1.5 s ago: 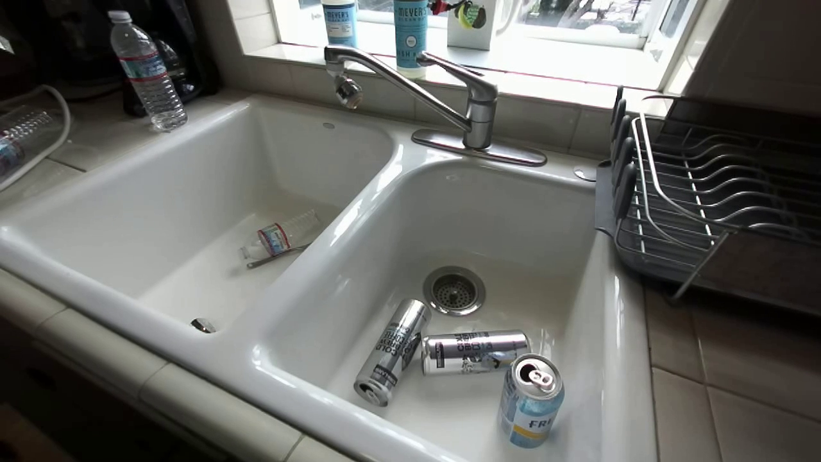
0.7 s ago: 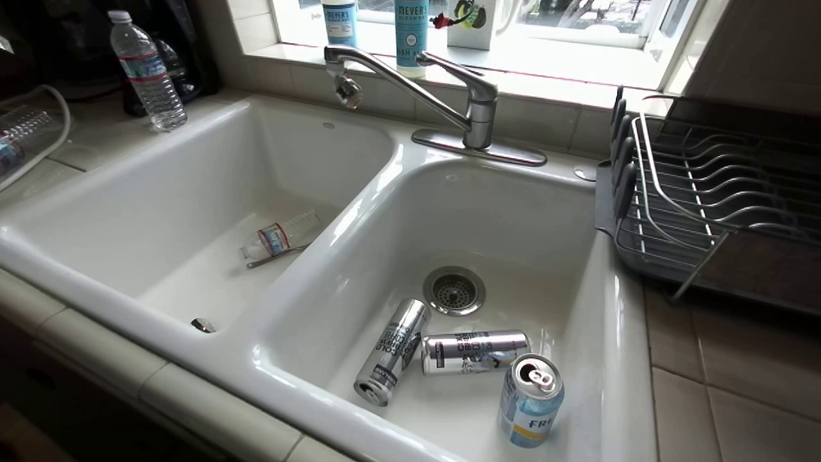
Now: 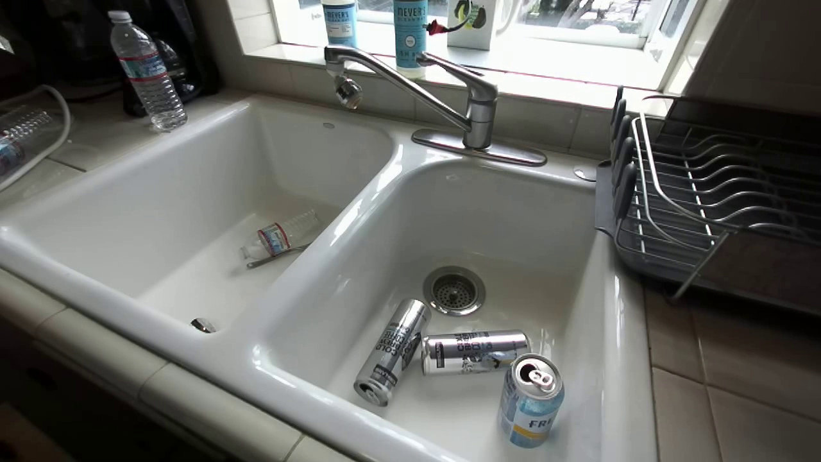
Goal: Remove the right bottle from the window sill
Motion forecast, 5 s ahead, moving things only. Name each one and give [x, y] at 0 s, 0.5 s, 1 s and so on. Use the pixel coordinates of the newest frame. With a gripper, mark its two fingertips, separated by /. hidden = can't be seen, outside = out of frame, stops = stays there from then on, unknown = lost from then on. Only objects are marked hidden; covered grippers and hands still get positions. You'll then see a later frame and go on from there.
blue-label dish soap bottle: [410, 27] [410, 26] [390, 16] [338, 4] [270, 3] [208, 8] [168, 17] [128, 26] [76, 40] [70, 54] [87, 63]

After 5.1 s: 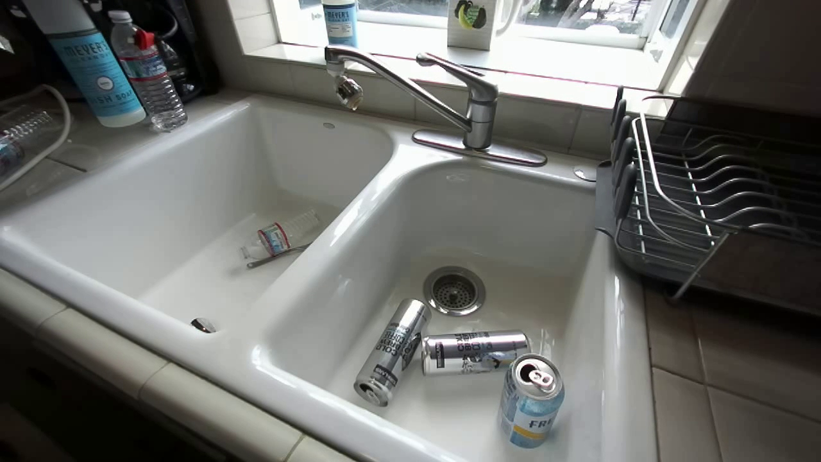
blue-label dish soap bottle: [91, 65] [91, 65] [74, 67] [66, 72] [50, 91] [52, 100] stops
black robot gripper: outside outside outside [7, 17]/[36, 5] [0, 38]/[24, 27] [0, 43]/[26, 32] [0, 45]/[40, 34] [0, 30]/[38, 19] outside outside outside

